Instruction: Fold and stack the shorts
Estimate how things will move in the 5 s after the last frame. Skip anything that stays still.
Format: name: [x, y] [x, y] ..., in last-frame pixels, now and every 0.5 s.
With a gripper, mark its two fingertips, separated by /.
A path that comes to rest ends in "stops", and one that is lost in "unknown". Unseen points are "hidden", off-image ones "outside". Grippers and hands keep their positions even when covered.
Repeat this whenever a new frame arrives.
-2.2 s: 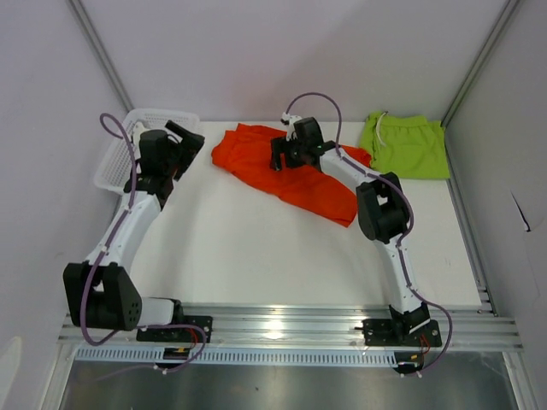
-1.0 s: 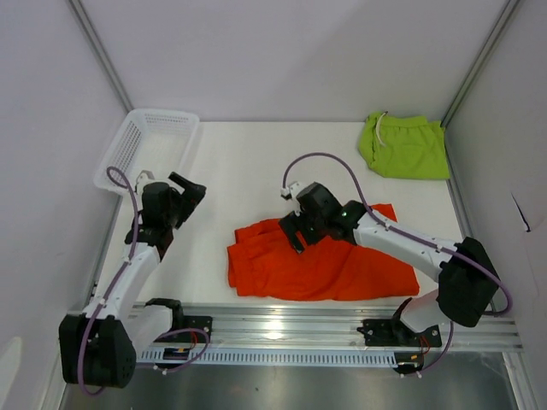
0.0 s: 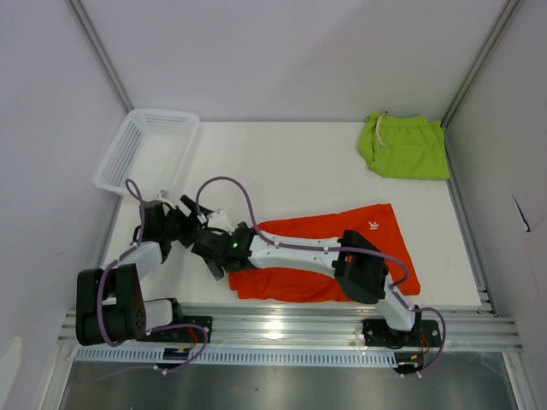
orange-red shorts: [329, 259] [330, 259] [338, 257] [342, 256] [342, 256] [342, 256] [342, 256] [347, 254] [352, 253] stops
robot's left gripper: [204, 231]/[217, 214] [202, 233]/[214, 216] [201, 233]/[213, 215] [204, 231]/[217, 215] [211, 232]/[224, 217] [211, 233]/[225, 218] [211, 233]/[225, 217] [219, 231]/[232, 218] [241, 229]/[254, 217] [253, 233]/[263, 224] [260, 229]/[263, 227]
robot's right gripper: [224, 268]/[250, 252] [232, 271]/[257, 256] [243, 273]/[256, 265] [244, 266]/[262, 258] [239, 260]/[264, 250] [237, 262]/[260, 251] [245, 256]/[258, 250] [255, 244]/[266, 240] [264, 242]/[276, 239] [267, 238]/[279, 236] [268, 238]/[279, 236]

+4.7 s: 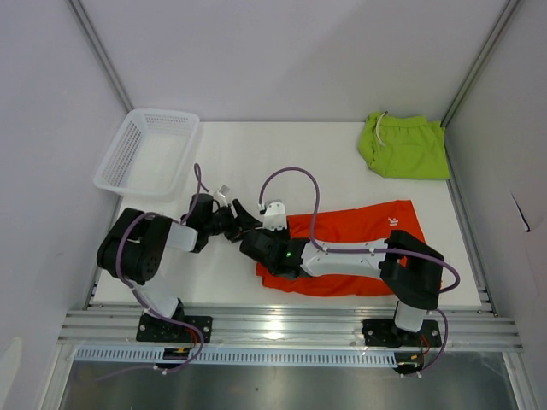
orange-red shorts: [354, 251] [355, 251] [356, 250] [355, 247] [352, 244] [350, 242] [350, 241] [348, 239] stops
robot's left gripper: [256, 232]/[264, 225] [262, 228]/[263, 227] [262, 226]/[262, 226] [260, 225]/[260, 225] [258, 224]/[258, 224] [253, 224]/[258, 220] [254, 225]/[260, 219] [250, 226]/[260, 218] [258, 223]/[258, 223] stops
robot's right gripper: [268, 238]/[279, 237] [268, 238]/[280, 236] [274, 231]/[285, 230] [266, 222]/[278, 220] [263, 226]/[275, 223] [261, 227]/[273, 224] [260, 228]/[272, 224] [258, 229]/[270, 225] [257, 229]/[269, 225] [250, 236]/[270, 227] [269, 248]/[269, 248]

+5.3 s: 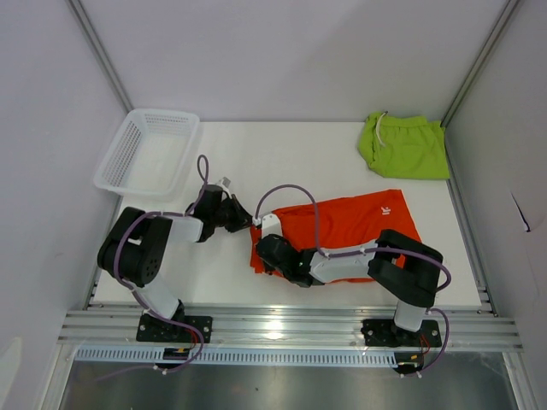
orange-red shorts: [344, 239] [342, 243] [341, 240] [335, 235] [323, 227] [315, 222] stops
robot's left gripper: [256, 222]/[256, 222] [256, 221]/[256, 221] [255, 221]/[255, 221] [253, 220]/[253, 220] [237, 210]/[237, 210] [223, 213]/[238, 205] [225, 225]/[240, 216] [224, 221]/[238, 212] [231, 216]/[246, 208] [237, 222]/[247, 218] [242, 228]/[250, 224]
robot's right gripper: [264, 254]/[264, 254] [261, 255]/[261, 255] [260, 263]/[260, 263] [255, 263]/[255, 263] [266, 229]/[266, 229] [271, 230]/[271, 230] [266, 235]/[266, 235] [264, 238]/[264, 238] stops

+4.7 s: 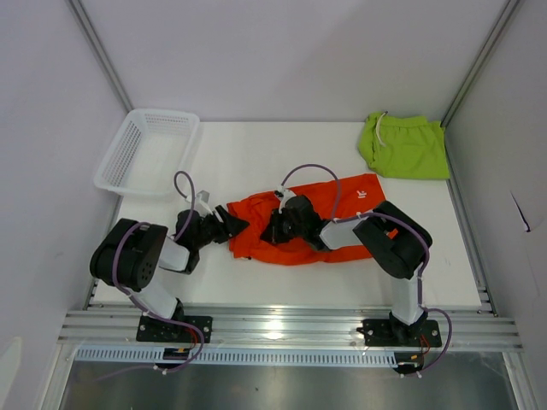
orange-red shorts: [318, 223] [319, 223] [315, 222] [298, 218] [287, 215] [285, 211] [283, 207] [282, 206] [282, 205] [283, 204] [281, 201]
robot's left gripper: [239, 227]/[248, 222] [246, 231]/[248, 230] [242, 229]/[242, 229] [218, 231]/[219, 231] [213, 227]/[213, 227] [210, 223]/[210, 223] stops
robot's right gripper: [261, 237]/[261, 237] [260, 236]/[260, 236] [275, 230]/[275, 230] [308, 217]/[308, 217] [318, 211]/[318, 211] [351, 219]/[365, 226] [351, 225]/[369, 238] [351, 217]/[361, 229] [357, 223]/[357, 223] [368, 221]/[369, 222] [360, 203]/[371, 210]

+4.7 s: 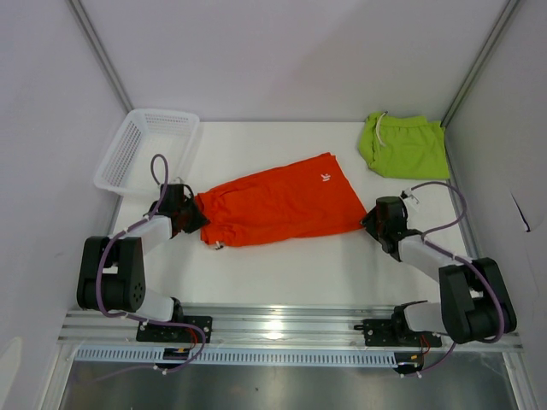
orange-red shorts: [284, 203] [278, 198] [271, 194] [269, 192] [264, 207] [257, 219] [255, 222] [255, 222] [257, 222] [262, 223] [267, 224]
robot's left gripper: [207, 222]/[207, 222] [206, 211]/[206, 211] [200, 191]/[200, 191] [203, 189]/[203, 188] [205, 184]/[205, 184] [206, 187]/[206, 187] [212, 191]/[212, 191] [210, 191]/[210, 191] [213, 189]/[213, 189] [223, 190]/[223, 190] [238, 192]/[238, 192]
robot's right gripper: [364, 219]/[374, 228] [343, 183]/[353, 187] [296, 208]/[296, 208] [272, 220]/[272, 220] [256, 232]/[256, 232] [226, 250]/[226, 250] [225, 250]/[226, 250] [244, 216]/[244, 216] [241, 208]/[241, 208] stops

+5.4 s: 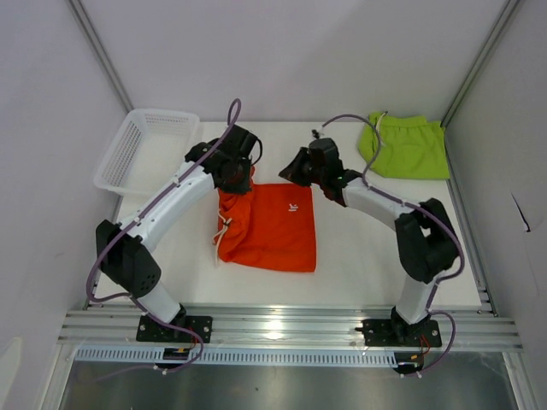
robot's left gripper: [242, 192]/[242, 192] [252, 199]/[252, 199] [260, 203]/[260, 203] [266, 205]/[266, 205] [279, 213]/[279, 213] [287, 215]/[288, 215] [277, 212]/[306, 209] [260, 200]/[290, 197] [273, 222]/[302, 222] [277, 224]/[305, 224] [286, 233]/[302, 234]
robot's right gripper: [280, 175]/[280, 175] [317, 218]/[317, 218] [315, 226]/[315, 226] [314, 229]/[314, 229] [314, 229]/[314, 229] [314, 229]/[314, 229] [320, 230]/[320, 230] [321, 216]/[335, 222] [312, 208]/[323, 215] [309, 210]/[311, 211] [307, 210]/[307, 210]

